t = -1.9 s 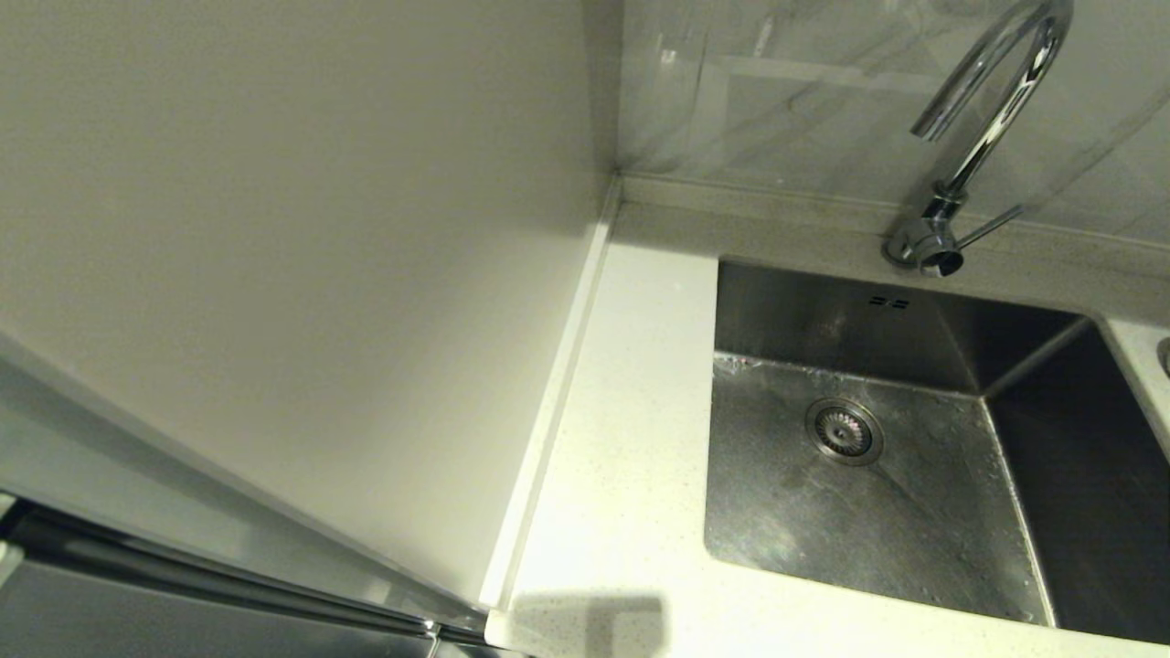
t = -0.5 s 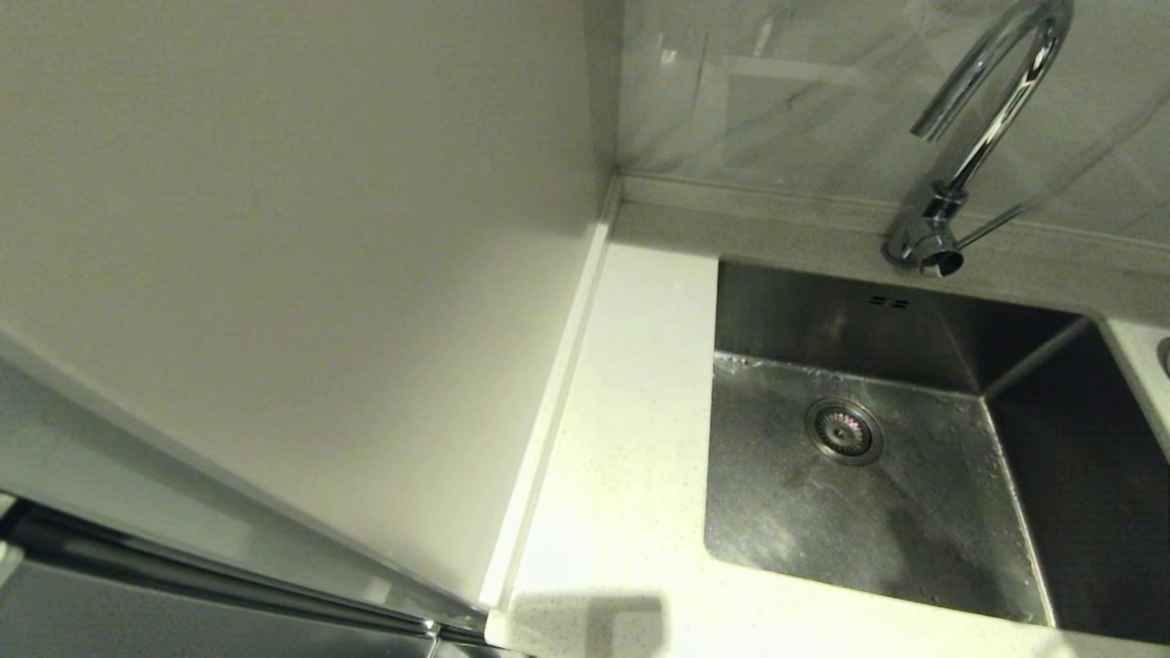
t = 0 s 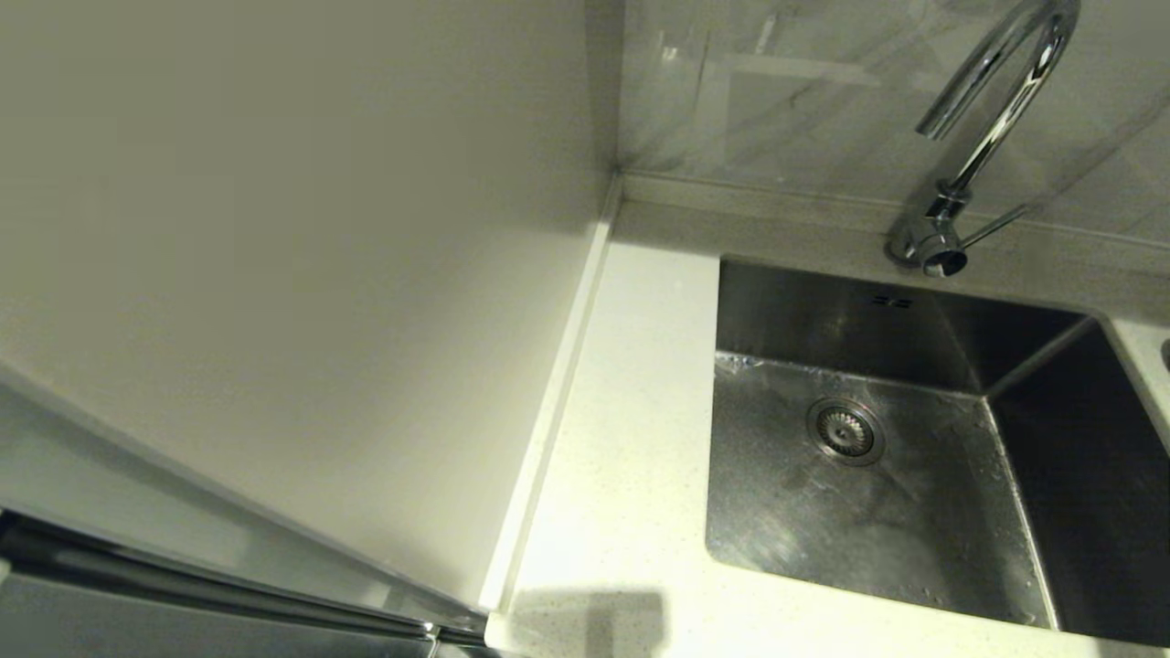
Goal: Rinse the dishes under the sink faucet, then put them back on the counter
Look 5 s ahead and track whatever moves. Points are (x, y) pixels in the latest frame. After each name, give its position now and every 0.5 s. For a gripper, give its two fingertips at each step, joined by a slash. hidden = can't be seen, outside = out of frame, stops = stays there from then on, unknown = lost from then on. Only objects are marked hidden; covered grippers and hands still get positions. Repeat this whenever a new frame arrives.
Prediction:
grey-blue bowl: (1166, 356) (1166, 356) (1166, 356) (1166, 356) (1166, 356) (1166, 356) (1166, 356) hidden hidden hidden (1037, 422)
robot's right gripper: outside outside outside outside outside (1155, 392)/outside (1168, 380)/outside outside outside (1137, 423)/(1139, 421) (1043, 458)/(1045, 456)

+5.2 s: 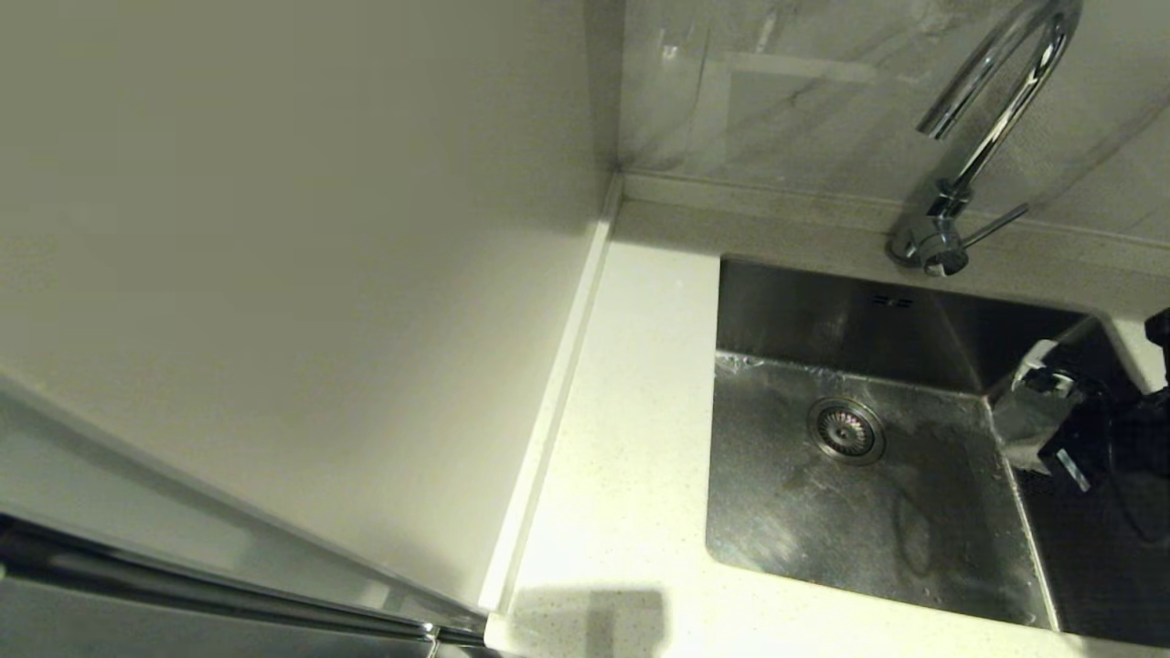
grey-blue bowl: (1037, 422) (988, 425) (962, 420) (938, 415) (947, 413) stops
robot's right gripper: (1007, 455)/(1009, 453) (948, 455)/(950, 453) (915, 435)/(919, 431) (903, 436)/(934, 413) (974, 377)/(1036, 346) outside outside outside outside outside outside

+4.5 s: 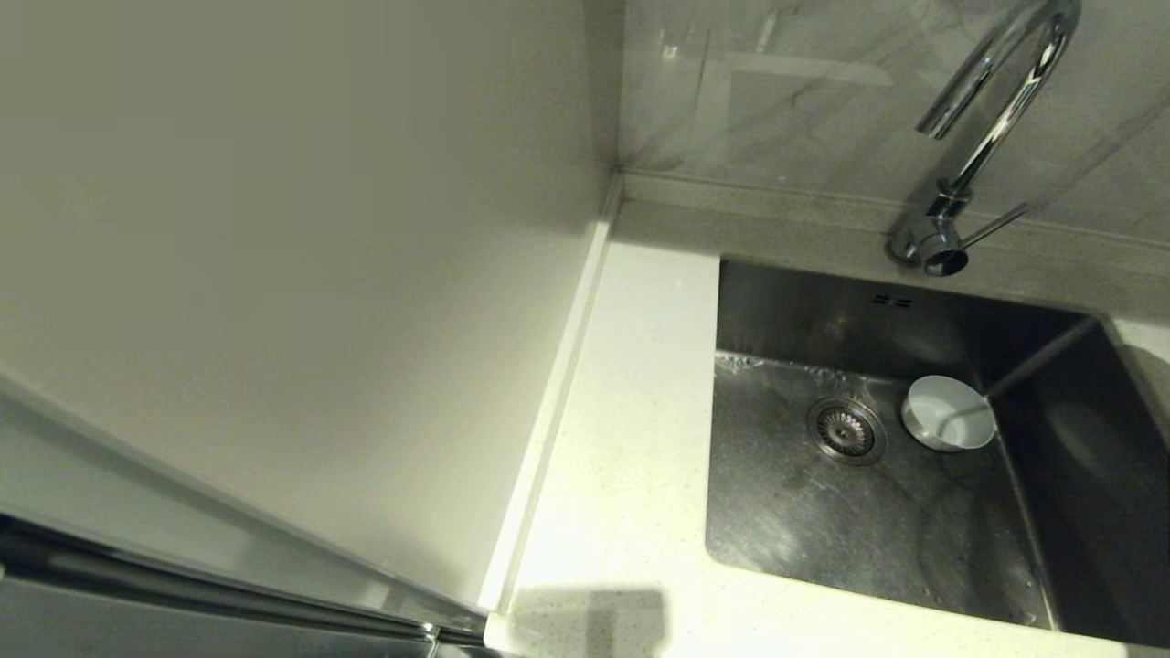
yellow bowl: hidden hidden hidden hidden hidden hidden hidden (1044, 481) (1014, 478) (982, 479) (974, 492)
robot's right gripper: outside outside (1168, 463)/outside outside outside outside outside (1046, 515)/(1048, 514) (973, 480)/(975, 479) (962, 499)/(963, 497) (964, 516)/(977, 504)

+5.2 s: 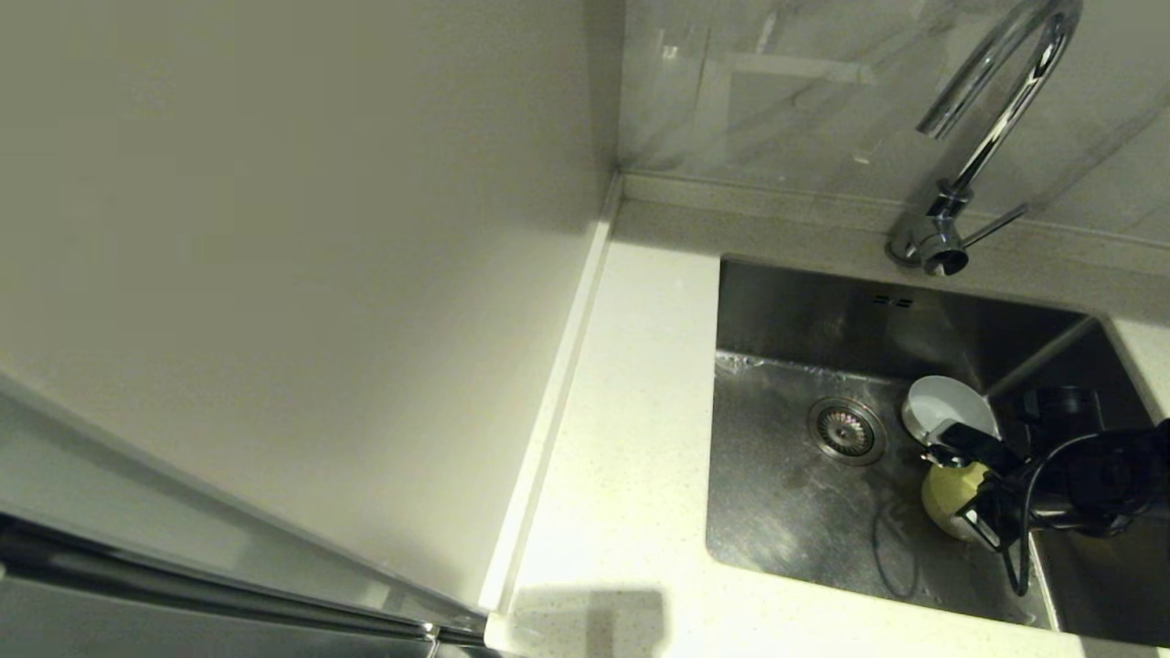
robot's right gripper: (955, 523)/(982, 500) (1004, 471)/(1058, 432) outside outside outside outside outside outside outside outside outside

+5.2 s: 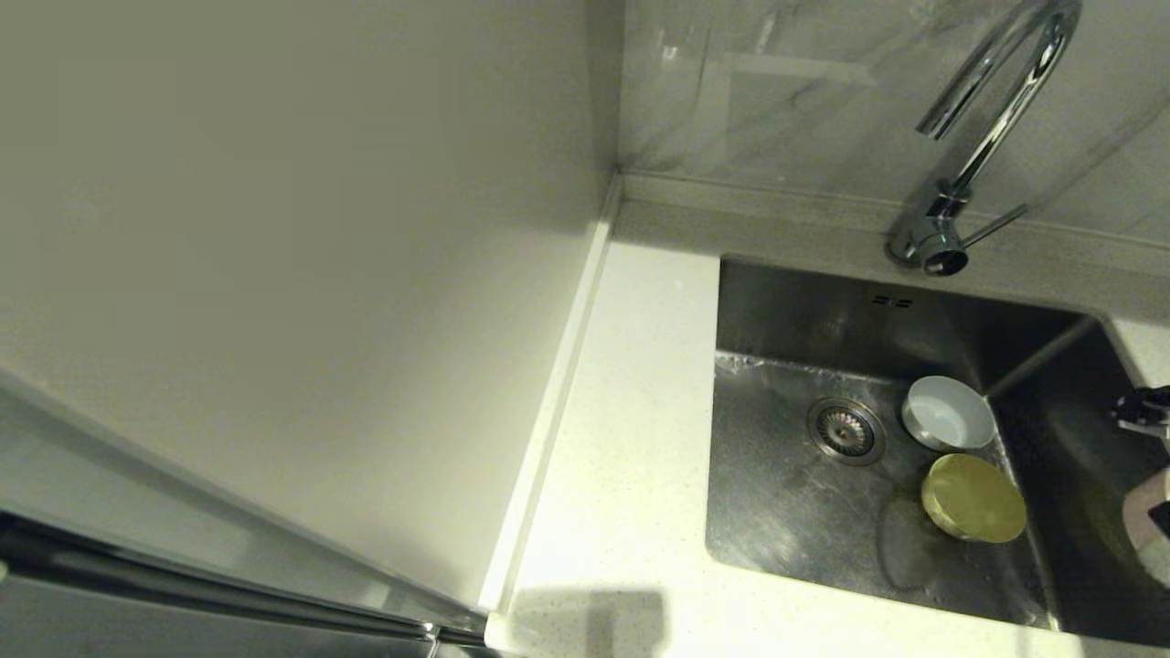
pink bowl: (1166, 528) (1061, 501) (956, 473) (871, 452) (865, 452) (858, 453) stops
robot's right gripper: (1157, 567)/(1160, 566) (1005, 543)/(1006, 541) (909, 512)/(910, 509) (846, 495)/(848, 493) (842, 491)/(843, 489) (852, 492)/(856, 484) (859, 513)/(878, 473) (900, 460)/(955, 421) (1065, 507)/(1119, 493) (1096, 469)/(1098, 469) (1055, 339)/(1058, 339)

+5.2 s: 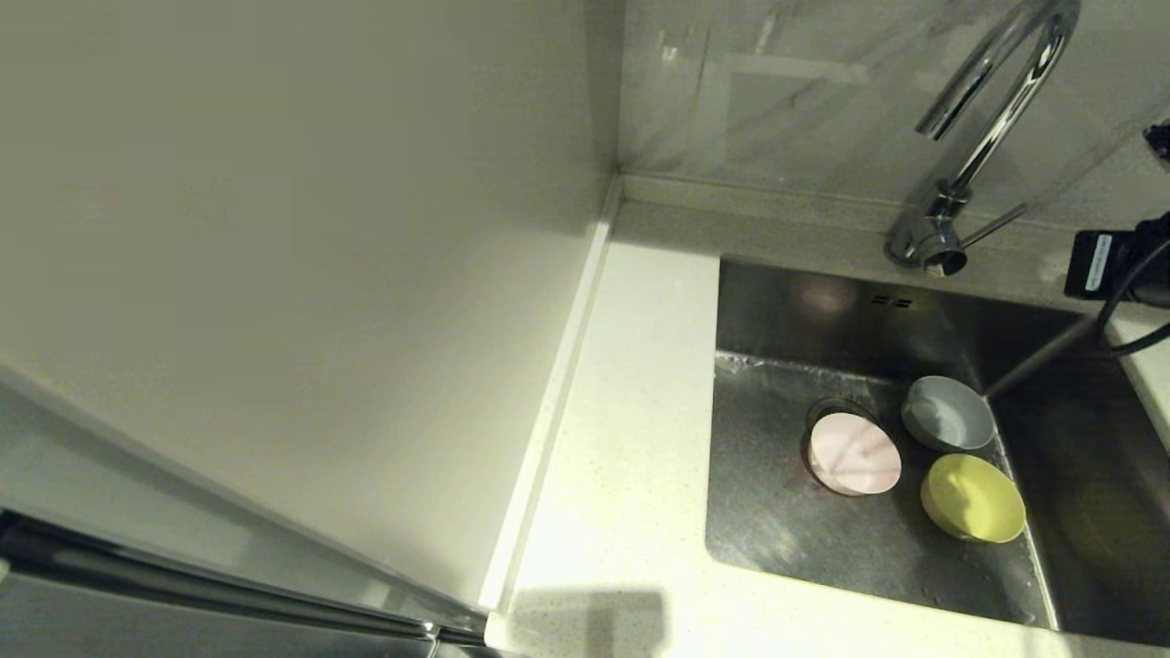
chrome faucet lever: (993, 227) (993, 227) (993, 227) (993, 227) (993, 227) (994, 234) (996, 243) (995, 253) stops
robot's right gripper: (1050, 270)/(1053, 270) (1035, 221)/(1038, 221) (1011, 180)/(1013, 180) (984, 181)/(986, 181) (978, 193)/(980, 193) (1019, 218)/(1021, 218) (1029, 208)/(1031, 207) (1017, 258)/(1020, 257) (1021, 256)/(1024, 255) (1055, 194)/(1057, 194) (1139, 201)/(1142, 200)

